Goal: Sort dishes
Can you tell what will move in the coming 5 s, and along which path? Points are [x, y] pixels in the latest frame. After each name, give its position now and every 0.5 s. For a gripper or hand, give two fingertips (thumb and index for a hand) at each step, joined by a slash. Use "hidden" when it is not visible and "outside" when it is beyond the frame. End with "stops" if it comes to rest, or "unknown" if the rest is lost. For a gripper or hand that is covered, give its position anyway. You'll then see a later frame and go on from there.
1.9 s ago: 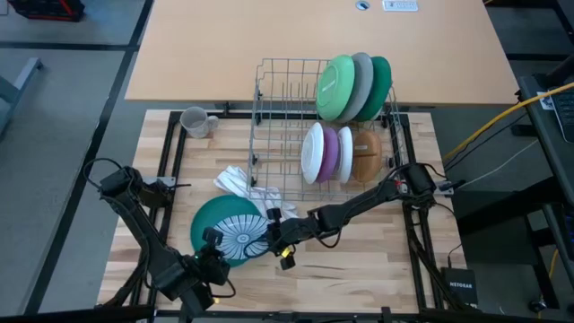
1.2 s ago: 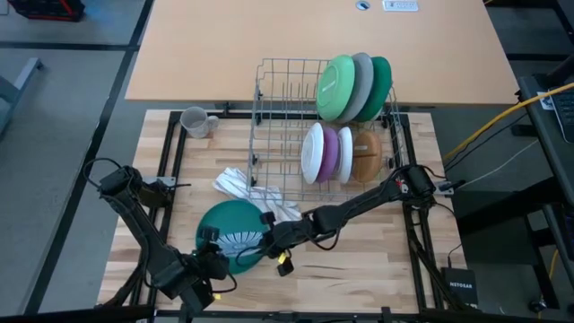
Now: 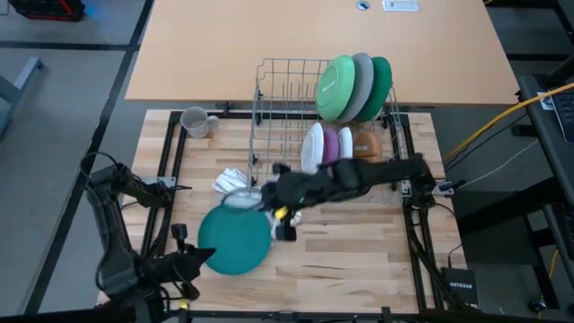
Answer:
white plate with blue pattern: [248, 199] [272, 168] [295, 137] [294, 137] [289, 141] [292, 143] [292, 144] [292, 144] [291, 141] stops
robot's left gripper: [215, 250]/[215, 250] [243, 222]/[243, 222] [256, 226]/[256, 227] stops
robot's right gripper: [257, 210]/[257, 209] [275, 143]/[275, 142] [295, 123]/[296, 122] [292, 128]/[293, 128] [283, 135]/[284, 135] [289, 133]/[290, 133] [290, 132]/[291, 132] [289, 132]/[290, 132] [289, 132]/[290, 132] [285, 127]/[286, 127] [284, 128]/[285, 128]

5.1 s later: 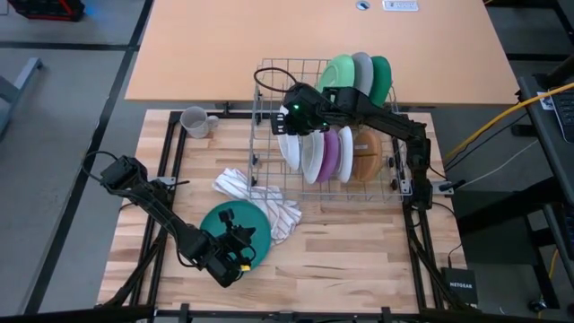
white plate with blue pattern: [289, 138] [289, 144] [288, 150] [288, 157] [289, 160] [291, 158] [291, 153] stops
robot's right gripper: [284, 128]/[285, 128] [283, 134]/[285, 134] [283, 137]/[284, 136] [284, 147]/[287, 146] [284, 150]/[290, 148] [286, 146]/[293, 143] [289, 135]/[296, 132] [289, 137]/[295, 134] [287, 139]/[297, 134] [287, 138]/[297, 132] [292, 129]/[302, 123]

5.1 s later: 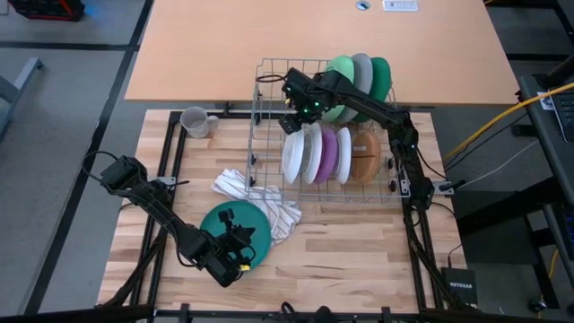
large teal plate: [234, 238] [234, 238] [234, 238] [234, 238] [234, 238] [232, 239] [233, 244] [235, 248] [238, 249] [241, 249] [243, 247]
robot's left gripper: [255, 229]/[255, 229] [255, 229]/[255, 229] [246, 253]/[246, 253] [230, 275]/[230, 276] [229, 271]/[226, 283] [228, 272]/[227, 279] [226, 277]/[226, 277] [225, 280]/[225, 280] [227, 279]/[227, 279] [230, 280]/[230, 280] [232, 276]/[231, 277]
robot's right gripper: [292, 128]/[303, 121] [294, 112]/[304, 105] [286, 153]/[291, 141] [294, 220]/[291, 203] [304, 231]/[300, 215] [294, 235]/[291, 219] [290, 237]/[287, 221] [276, 261]/[267, 246] [272, 271]/[264, 257] [271, 269]/[266, 261] [269, 266]/[268, 265]

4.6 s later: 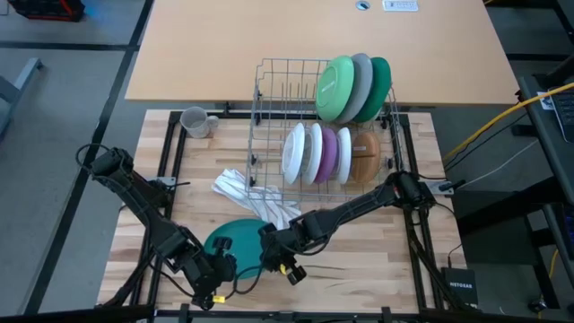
large teal plate: [242, 249] [243, 247] [243, 242] [238, 224] [247, 156] [255, 88] [283, 56] [291, 58] [286, 63] [286, 66] [286, 69]
robot's left gripper: [230, 279]/[230, 279] [233, 275]/[233, 278] [232, 264]/[231, 270] [205, 236]/[205, 239] [198, 230]/[198, 231] [209, 221]/[209, 223] [230, 211]/[231, 213] [247, 198]/[248, 199] [252, 199]/[253, 200] stops
robot's right gripper: [271, 267]/[266, 260] [268, 267]/[267, 266] [270, 266]/[269, 265] [262, 256]/[262, 255] [267, 208]/[266, 206] [259, 140]/[259, 139] [287, 47]/[287, 47] [296, 44]/[296, 44] [288, 52]/[288, 52] [289, 51]/[289, 51] [286, 48]/[286, 48]

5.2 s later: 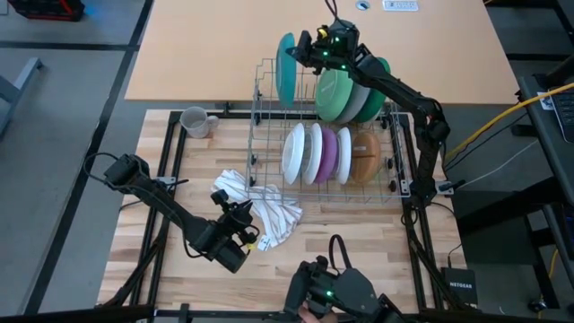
large teal plate: [286, 70] [290, 75] [292, 81] [294, 83] [297, 86] stops
human hand: [300, 308]/[325, 303] [300, 305]/[325, 302] [303, 303]/[328, 300] [300, 304]/[329, 299] [314, 298]/[338, 294] [325, 293]/[347, 290] [326, 294]/[349, 291] [323, 300]/[346, 293] [319, 306]/[344, 296] stops
robot's left gripper: [251, 201]/[252, 202] [251, 202]/[252, 203] [252, 203]/[253, 204] [252, 203]/[253, 204] [252, 203]/[253, 204] [252, 202]/[253, 204] [252, 202]/[253, 204] [252, 202]/[253, 204] [252, 202]/[253, 204] [252, 199]/[253, 201] [249, 184]/[249, 185]
robot's right gripper: [287, 49]/[287, 50] [290, 56]/[291, 56] [296, 61]/[297, 61] [298, 64]/[303, 66] [303, 66]/[311, 68] [310, 70]/[318, 71] [312, 66]/[321, 66] [307, 73]/[314, 72] stops

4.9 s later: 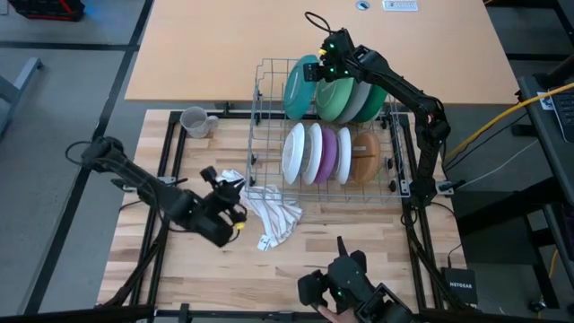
human hand: [318, 307]/[344, 297] [318, 309]/[344, 298] [319, 307]/[344, 299] [350, 310]/[359, 312] outside outside [286, 310]/[291, 294] [293, 311]/[305, 303] [300, 313]/[318, 311] outside outside
robot's left gripper: [244, 181]/[245, 182] [266, 203]/[266, 205] [248, 205]/[248, 206] [238, 197]/[237, 199] [235, 191]/[234, 193] [229, 185]/[229, 187] [232, 191]/[232, 192] [229, 200]/[228, 201] stops
robot's right gripper: [310, 73]/[318, 72] [309, 74]/[317, 73] [308, 75]/[316, 74] [308, 74]/[316, 74] [308, 74]/[316, 73] [308, 74]/[316, 73] [308, 74]/[316, 73] [308, 74]/[316, 73] [309, 72]/[316, 72] [301, 73]/[316, 68] [307, 71]/[326, 62]

